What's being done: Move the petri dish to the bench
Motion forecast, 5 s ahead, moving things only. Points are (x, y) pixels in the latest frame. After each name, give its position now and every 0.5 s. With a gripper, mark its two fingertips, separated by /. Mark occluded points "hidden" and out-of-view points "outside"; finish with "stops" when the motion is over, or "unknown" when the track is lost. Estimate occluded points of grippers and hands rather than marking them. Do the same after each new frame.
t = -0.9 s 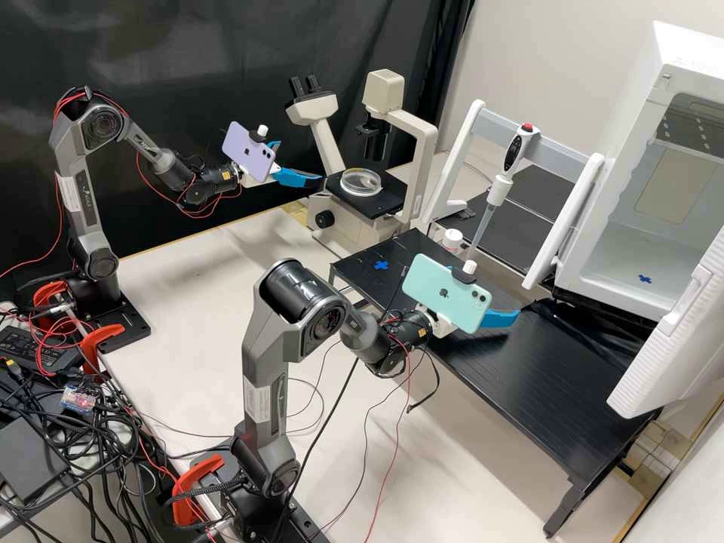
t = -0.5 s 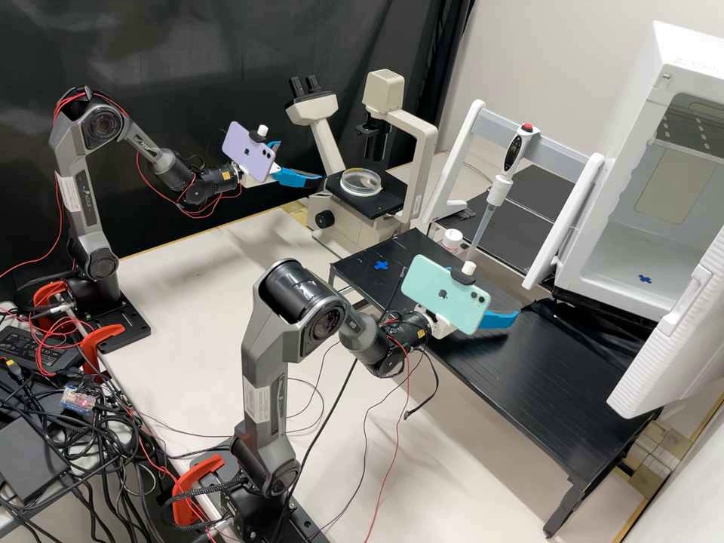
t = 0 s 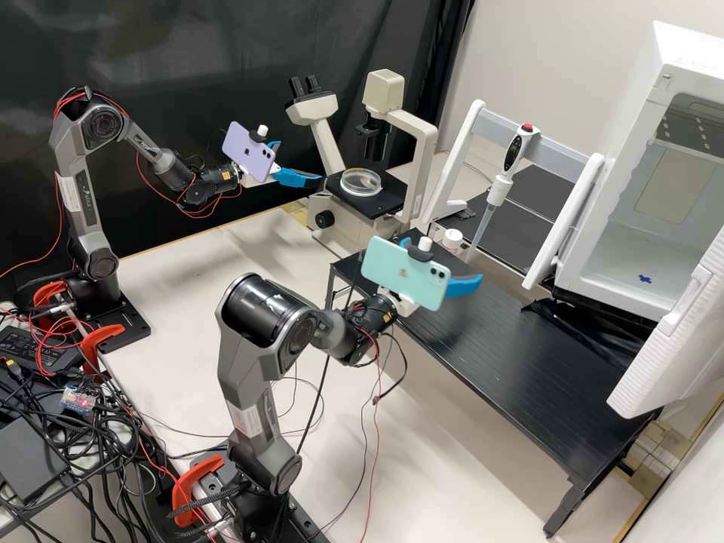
robot's right gripper: (483, 281)/(417, 244) (426, 216)/(355, 201) (397, 187)/(328, 179) (388, 173)/(323, 167) (390, 173)/(328, 163) (390, 188)/(331, 176) (389, 195)/(330, 179) (390, 185)/(330, 164) (394, 184)/(334, 166) (395, 192)/(337, 174) (386, 193)/(350, 182)

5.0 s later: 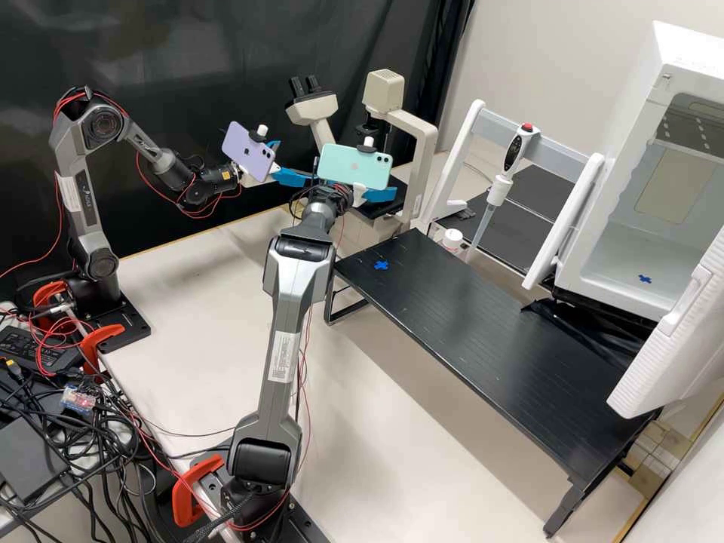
clear petri dish: (361, 181) (361, 181) (361, 181) (364, 184) (369, 185) (374, 211) (382, 239) (386, 252) (382, 257) stops
robot's right gripper: (386, 193)/(350, 182) (386, 193)/(351, 182) (386, 193)/(351, 182) (384, 199)/(349, 188) (391, 192)/(353, 180) (398, 202)/(357, 192) (408, 252)/(369, 239) (414, 263)/(374, 249) (418, 272)/(351, 249) (418, 272)/(350, 250) (431, 253)/(358, 222)

